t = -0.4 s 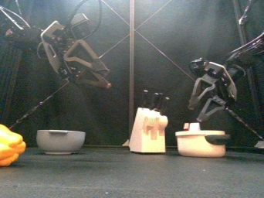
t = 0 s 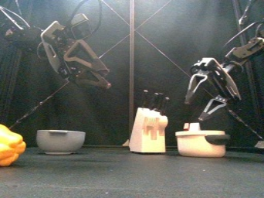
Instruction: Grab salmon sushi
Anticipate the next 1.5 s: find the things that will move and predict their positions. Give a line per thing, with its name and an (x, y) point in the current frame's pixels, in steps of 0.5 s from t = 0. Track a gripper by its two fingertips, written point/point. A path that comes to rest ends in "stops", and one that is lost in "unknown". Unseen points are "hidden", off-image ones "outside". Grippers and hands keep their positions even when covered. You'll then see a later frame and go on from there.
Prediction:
robot's right gripper: (188, 97)/(202, 113) (180, 106)/(200, 122) (186, 103)/(203, 116) (193, 117)/(207, 125)

